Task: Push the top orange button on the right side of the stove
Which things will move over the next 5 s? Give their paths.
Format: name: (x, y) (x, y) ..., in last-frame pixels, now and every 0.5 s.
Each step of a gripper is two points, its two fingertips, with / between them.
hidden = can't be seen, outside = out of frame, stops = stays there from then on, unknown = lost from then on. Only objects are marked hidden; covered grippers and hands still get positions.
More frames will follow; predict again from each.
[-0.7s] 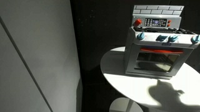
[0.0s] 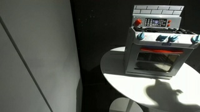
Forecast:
black robot gripper: outside outside outside outside (190, 19)/(199, 19) (188, 19)/(199, 20) (183, 21)/(199, 21) (178, 20)/(194, 21) (174, 21)/(190, 20) (172, 21)/(188, 20) (171, 20)/(186, 20)

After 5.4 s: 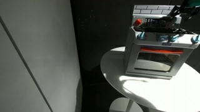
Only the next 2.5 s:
black robot gripper: (170, 21)/(185, 20) (169, 21)/(184, 20) (173, 20)/(189, 20) (178, 19)/(195, 19) outside outside

